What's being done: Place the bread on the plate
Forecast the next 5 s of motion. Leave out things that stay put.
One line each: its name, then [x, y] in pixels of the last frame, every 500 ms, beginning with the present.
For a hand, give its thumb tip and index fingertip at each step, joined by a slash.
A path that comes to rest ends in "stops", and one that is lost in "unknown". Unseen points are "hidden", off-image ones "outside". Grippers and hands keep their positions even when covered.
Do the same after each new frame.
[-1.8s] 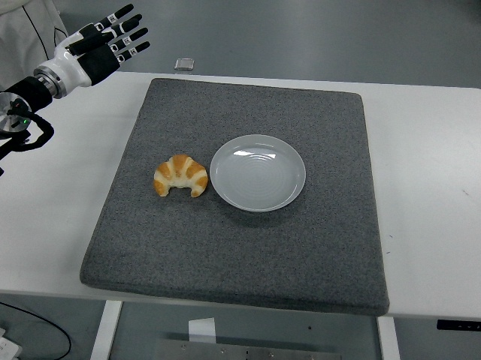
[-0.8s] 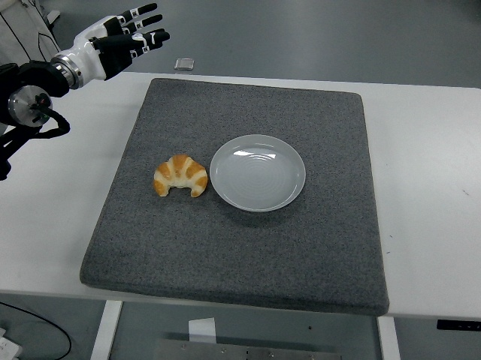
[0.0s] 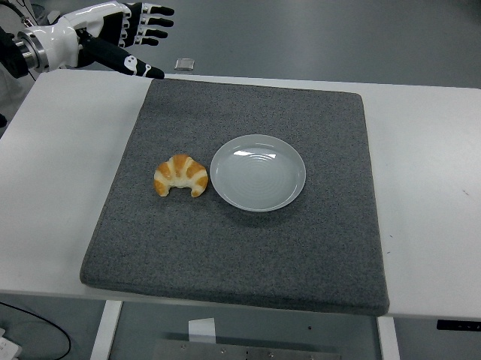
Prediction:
golden croissant: [180, 174] [180, 174] [180, 174] [180, 174] [180, 174] [180, 174] [180, 174] [180, 173] [177, 165] [173, 137] [173, 92]
black and white robot hand: [163, 75]/[174, 12] [162, 134]/[190, 75] [168, 177]/[204, 124] [175, 193]/[209, 144] [178, 194]/[210, 144] [183, 196]/[213, 148] [184, 196]/[210, 160] [185, 192]/[207, 167] [184, 180]/[203, 159] [180, 151]/[199, 132] [181, 107]/[202, 86]

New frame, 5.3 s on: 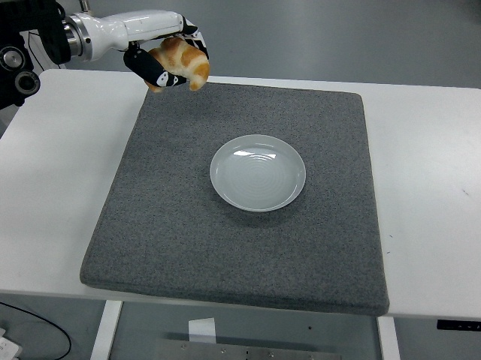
golden croissant: [177, 63] [213, 68] [238, 86] [252, 116] [254, 143] [252, 157] [250, 164] stops
black and white robot hand: [186, 79]/[208, 56] [221, 86]/[245, 64] [246, 103]/[270, 83] [259, 132]/[282, 112] [261, 157]/[282, 138] [258, 170]/[279, 151] [253, 179]/[278, 157] [253, 176]/[284, 140] [257, 145]/[285, 91] [240, 83]/[251, 30] [183, 29]/[180, 7]

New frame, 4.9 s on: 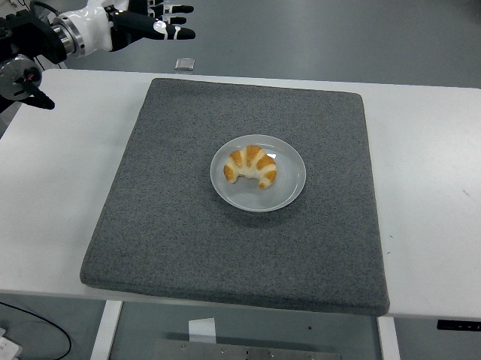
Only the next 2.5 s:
black and white robot hand: [195, 34]/[193, 9] [150, 14]/[144, 1] [127, 2]/[123, 0] [141, 13]/[135, 0] stops

